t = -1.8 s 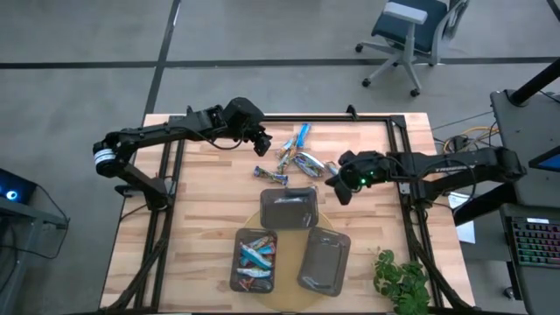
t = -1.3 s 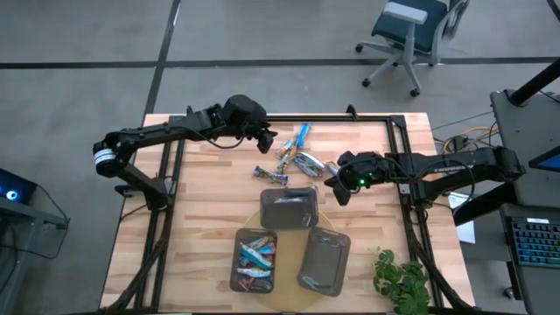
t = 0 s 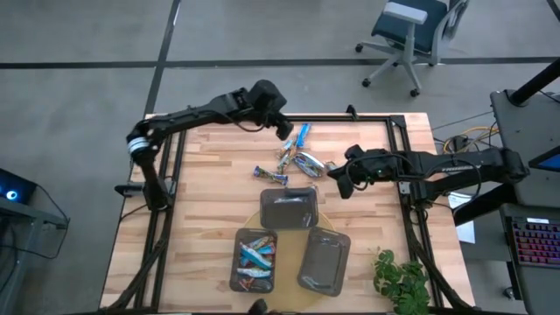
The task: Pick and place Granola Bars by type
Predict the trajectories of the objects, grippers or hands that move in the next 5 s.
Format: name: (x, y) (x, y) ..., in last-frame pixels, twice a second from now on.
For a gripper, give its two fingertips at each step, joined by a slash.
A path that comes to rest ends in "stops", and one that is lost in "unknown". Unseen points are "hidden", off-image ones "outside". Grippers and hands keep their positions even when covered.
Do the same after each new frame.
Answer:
robot's left gripper: (284, 117)/(292, 125) (293, 113)/(303, 120) (296, 121)/(307, 126) (299, 124)/(309, 129) (296, 130)/(306, 135) (294, 130)/(304, 135) (295, 131)/(304, 138) (291, 131)/(298, 140) (284, 129)/(292, 138) (291, 127)/(299, 135) (288, 132)/(296, 140)

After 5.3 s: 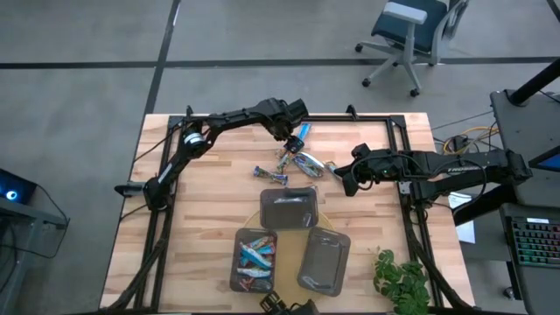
robot's left gripper: (281, 137)/(289, 145) (297, 128)/(306, 135) (312, 127)/(313, 127) (307, 132)/(307, 132) (308, 136)/(308, 136) (297, 132)/(297, 132) (293, 135)/(293, 135) (295, 134)/(295, 134) (300, 112)/(300, 112) (285, 104)/(285, 104) (262, 113)/(262, 113)
robot's right gripper: (334, 172)/(334, 172) (334, 171)/(334, 171) (334, 171)/(334, 171) (334, 171)/(334, 171) (334, 171)/(334, 171) (334, 171)/(334, 171) (334, 171)/(334, 171) (334, 170)/(334, 170) (332, 160)/(332, 160) (323, 138)/(323, 138) (320, 122)/(320, 122)

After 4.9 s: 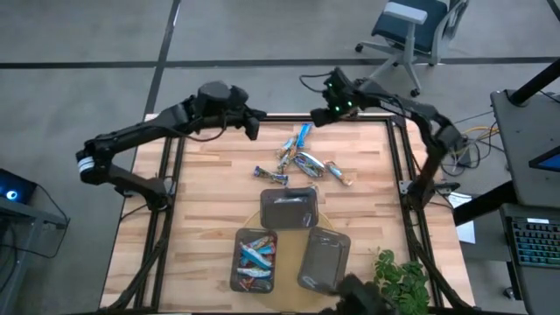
robot's right gripper: (321, 124)/(321, 123) (314, 123)/(314, 123) (311, 124)/(311, 124) (311, 124)/(311, 124) (315, 130)/(315, 130) (312, 126)/(312, 126) (305, 132)/(305, 132) (305, 121)/(305, 121) (312, 124)/(312, 120) (311, 135)/(314, 124) (303, 123)/(314, 119)

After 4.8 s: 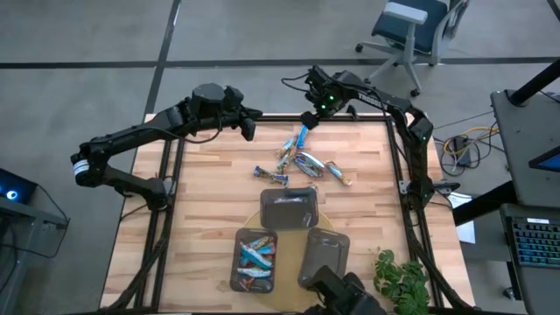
robot's right gripper: (309, 127)/(319, 121) (295, 124)/(307, 123) (298, 126)/(309, 126) (302, 130)/(312, 125) (300, 149)/(306, 141) (302, 161)/(308, 152) (311, 172)/(317, 163) (310, 175)/(315, 166) (309, 176)/(314, 168) (310, 179)/(316, 171) (312, 175)/(313, 174)

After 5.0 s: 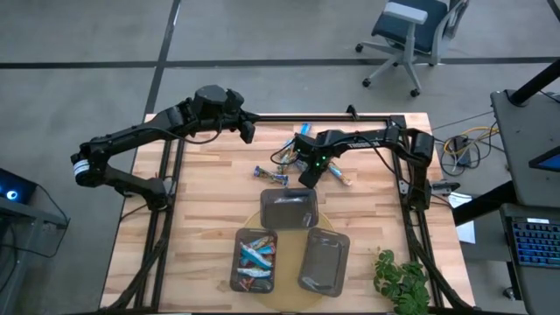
blue and silver granola bar: (306, 168) (303, 164) (294, 196) (294, 219) (292, 223) stops
robot's left gripper: (259, 117)/(259, 117) (259, 117)/(259, 117) (257, 119)/(257, 119) (258, 121)/(258, 121) (257, 122)/(257, 122) (256, 123)/(256, 123) (254, 123)/(254, 123) (251, 128)/(251, 128) (251, 130)/(251, 130) (249, 136)/(250, 140) (252, 145)/(252, 156)
robot's right gripper: (312, 175)/(313, 174) (310, 168)/(310, 167) (304, 204)/(304, 204) (299, 215)/(302, 209) (298, 216)/(302, 207) (301, 211)/(301, 209) (305, 192)/(305, 192) (335, 157)/(335, 157) (363, 145)/(363, 145) stops

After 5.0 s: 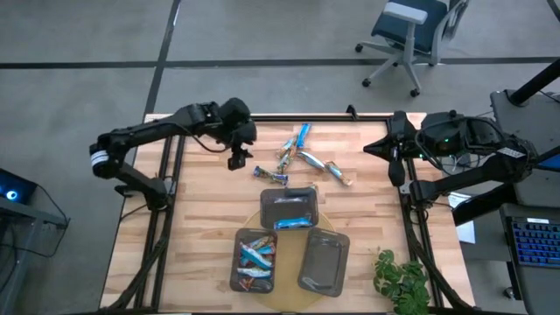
dark blue nut granola bar: (271, 176) (271, 176) (271, 176) (271, 176) (271, 176) (270, 175) (273, 169) (286, 170) (287, 183) (287, 196) (288, 207)
robot's left gripper: (252, 145)/(252, 156) (257, 159)/(254, 169) (262, 165)/(259, 175) (264, 168)/(262, 178) (262, 171)/(260, 178) (260, 174)/(259, 176) (259, 167)/(259, 168) (275, 173)/(275, 174) (278, 196)/(278, 197) (280, 205)/(280, 207) (276, 204)/(277, 213)

